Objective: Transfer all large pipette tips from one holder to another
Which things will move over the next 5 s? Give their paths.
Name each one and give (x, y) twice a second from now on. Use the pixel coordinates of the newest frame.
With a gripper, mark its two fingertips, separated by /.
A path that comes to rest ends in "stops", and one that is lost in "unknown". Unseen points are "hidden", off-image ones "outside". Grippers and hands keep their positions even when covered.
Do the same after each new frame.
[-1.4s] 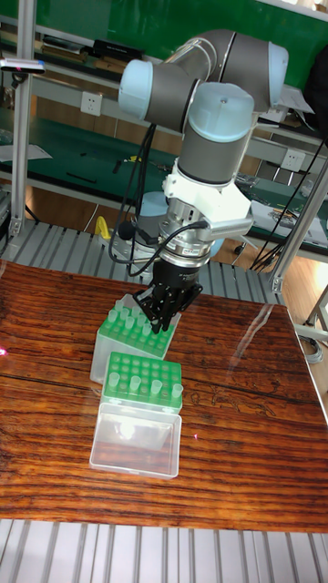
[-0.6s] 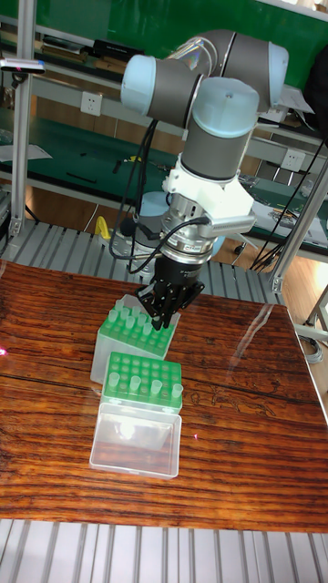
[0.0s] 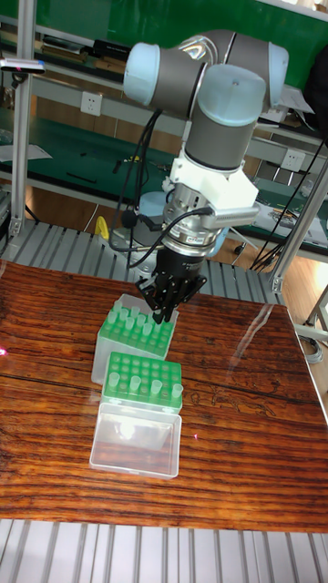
large translucent pipette tip: (157, 342) (159, 335) (160, 327) (162, 322) (163, 312) (164, 302) (163, 300) (163, 299) (149, 305) (142, 316) (138, 327)
black two-finger gripper: (158, 323)/(167, 321) (161, 315)/(170, 313) (164, 307)/(173, 305) (166, 300)/(175, 299) (168, 289)/(177, 287) (170, 278)/(179, 276) (169, 272)/(179, 271) (167, 268)/(178, 267) (154, 273)/(166, 272) (148, 284)/(159, 283) (143, 297)/(154, 296)

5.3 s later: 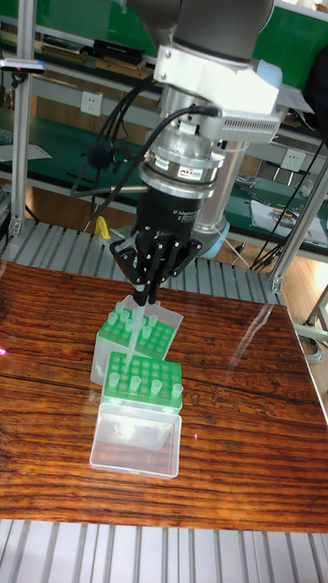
large translucent pipette tip: (136, 334) (135, 340) (134, 341) (133, 339) (132, 337) (133, 339) (132, 341) (129, 355) (123, 386) (122, 392) (122, 392)
black two-finger gripper: (140, 305)/(151, 303) (140, 311)/(151, 309) (139, 312)/(150, 311) (138, 310)/(149, 309) (137, 308)/(148, 306) (137, 310)/(149, 308) (136, 313)/(148, 310) (136, 314)/(148, 312) (135, 315)/(151, 312) (138, 318)/(154, 315) (143, 322)/(158, 319)

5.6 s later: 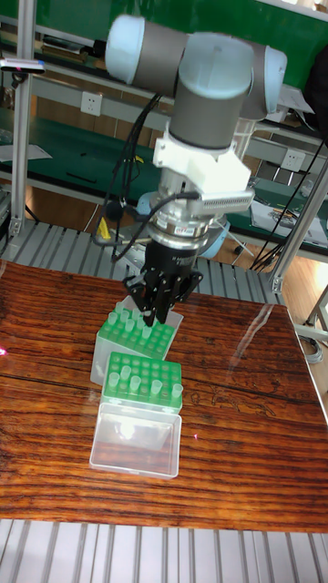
large translucent pipette tip: (141, 351) (141, 351) (141, 351) (141, 351) (141, 351) (141, 351) (142, 351) (142, 349) (143, 346) (145, 341) (146, 335)
black two-finger gripper: (148, 326)/(162, 323) (144, 339)/(159, 336) (142, 341)/(157, 337) (140, 340)/(156, 337) (141, 339)/(155, 336) (142, 338)/(154, 335) (143, 336)/(153, 334) (144, 333)/(154, 331) (146, 328)/(155, 326) (148, 321)/(158, 319) (151, 314)/(161, 312)

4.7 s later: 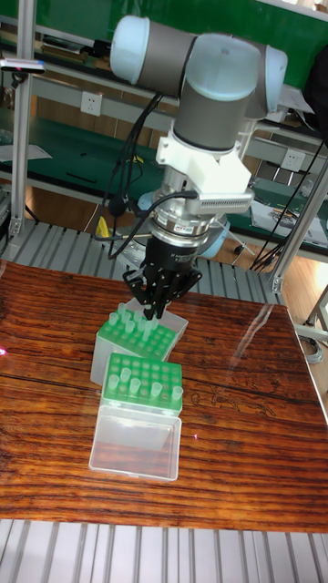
large translucent pipette tip: (145, 340) (147, 331) (149, 321) (151, 310) (152, 300) (154, 309) (157, 318) (158, 326) (156, 332) (155, 339) (154, 342)
black two-finger gripper: (149, 320)/(158, 318) (152, 309)/(162, 308) (154, 297)/(165, 296) (156, 286)/(167, 284) (158, 274)/(169, 272) (159, 281)/(170, 279) (160, 288)/(172, 286) (161, 295)/(174, 293) (160, 302)/(173, 300) (160, 310)/(172, 308) (159, 313)/(171, 312)

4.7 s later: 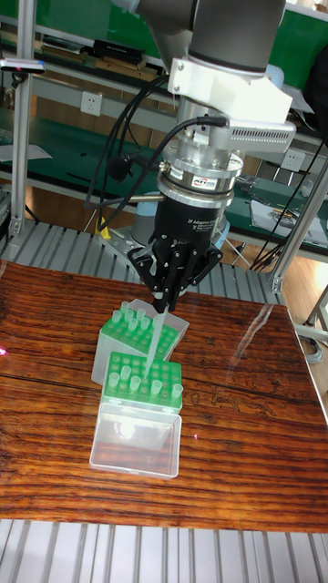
large translucent pipette tip: (154, 341) (154, 342) (153, 344) (154, 345) (154, 346) (153, 347) (153, 348) (154, 349) (150, 363) (146, 382) (142, 396)
black two-finger gripper: (159, 312)/(171, 311) (159, 314)/(171, 312) (158, 315)/(170, 314) (159, 317)/(171, 315) (159, 318)/(170, 316) (158, 319)/(170, 317) (158, 320)/(172, 318) (158, 321)/(172, 318) (155, 318)/(169, 316) (152, 314)/(166, 312) (150, 312)/(164, 310)

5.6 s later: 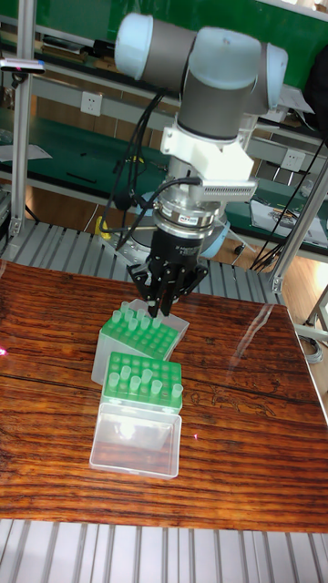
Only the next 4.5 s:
black two-finger gripper: (153, 317)/(166, 315) (143, 321)/(157, 319) (134, 325)/(149, 324) (124, 329)/(140, 328) (127, 334)/(143, 332) (127, 335)/(143, 333) (126, 335)/(141, 333) (126, 333)/(140, 332) (125, 332)/(138, 331) (125, 331)/(137, 330)

